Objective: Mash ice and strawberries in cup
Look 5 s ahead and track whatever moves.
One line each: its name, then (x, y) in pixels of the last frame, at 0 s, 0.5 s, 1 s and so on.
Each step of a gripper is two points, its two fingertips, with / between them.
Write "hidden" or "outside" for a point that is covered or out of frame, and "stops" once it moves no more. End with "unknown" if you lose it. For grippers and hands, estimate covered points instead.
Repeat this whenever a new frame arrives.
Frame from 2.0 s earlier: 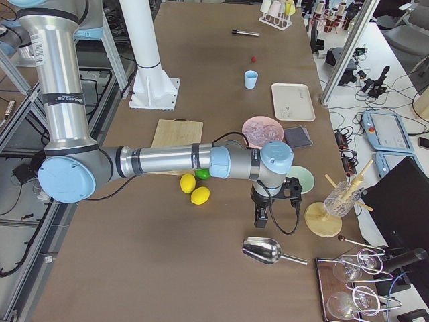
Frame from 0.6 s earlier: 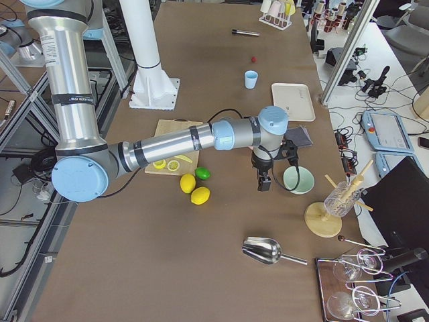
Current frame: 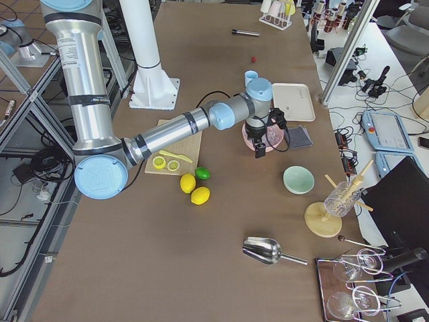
clear ice cube: hidden (265, 136) (265, 136) (265, 136) (265, 136) (265, 136) (265, 136) (265, 136) (265, 135) (263, 134) (261, 124)
robot's right gripper: (250, 140)/(257, 156) (247, 125)/(257, 138) (251, 122)/(262, 134) (252, 121)/(264, 131) (252, 124)/(265, 133) (257, 125)/(270, 132) (258, 128)/(269, 134) (257, 130)/(266, 135) (258, 131)/(263, 135) (258, 131)/(261, 134) (261, 124)/(264, 127)

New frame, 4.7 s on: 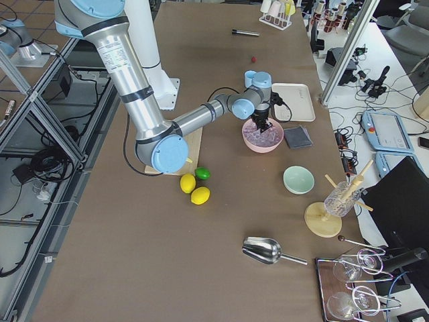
clear ice cube: (263, 133) (259, 116) (255, 98) (252, 81) (251, 74) (251, 73) (251, 74) hidden hidden hidden hidden
robot's right gripper: (259, 129)/(262, 132) (261, 118)/(264, 120) (254, 96)/(256, 99) (249, 77)/(251, 80) (250, 70)/(251, 73) (250, 68)/(251, 71) (250, 68)/(251, 71) (244, 69)/(250, 80) (248, 91)/(256, 102) (251, 112)/(259, 124) (254, 123)/(262, 134)

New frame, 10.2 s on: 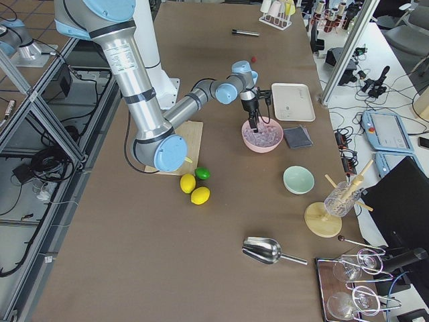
clear ice cube: (257, 137) (257, 137) (257, 137) (257, 137) (257, 136) (257, 134) (258, 116) (259, 91) (257, 80) (255, 74) (252, 75)
robot's right gripper: (258, 123)/(256, 132) (259, 128)/(257, 135) (260, 131)/(258, 136) (259, 133)/(257, 137) (257, 133)/(256, 136) (258, 131)/(257, 134) (263, 119)/(262, 122) (262, 87)/(262, 90) (257, 69)/(256, 73) stops

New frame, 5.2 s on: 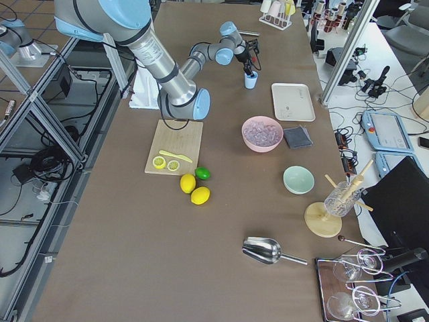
clear ice cube: (260, 138) (260, 138) (260, 138) (260, 138) (260, 138) (260, 138) (260, 138) (261, 136) (263, 127) (261, 103) (259, 80)
robot's right gripper: (253, 68)/(254, 76) (256, 85)/(258, 97) (260, 108)/(263, 120) (261, 122)/(267, 133) (258, 128)/(264, 136) (257, 131)/(262, 137) (257, 133)/(260, 138) (257, 134)/(259, 137) (261, 125)/(263, 127) (261, 109)/(263, 112) (257, 78)/(258, 81)

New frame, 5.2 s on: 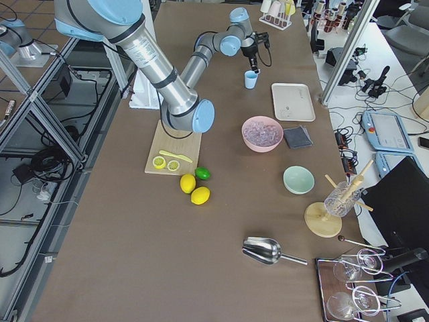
robot's left gripper: outside outside outside outside outside outside outside outside/(267, 2) (267, 17)/(271, 22) (261, 33)/(264, 39) (256, 46)/(257, 53)
robot's right gripper: (257, 70)/(257, 73) (256, 65)/(257, 67) (253, 66)/(253, 69) (252, 66)/(254, 74) (256, 82)/(261, 93) (266, 105)/(274, 118) (280, 131)/(290, 147) (285, 167)/(297, 187) (255, 196)/(263, 220) (249, 199)/(256, 224) (245, 202)/(252, 226)

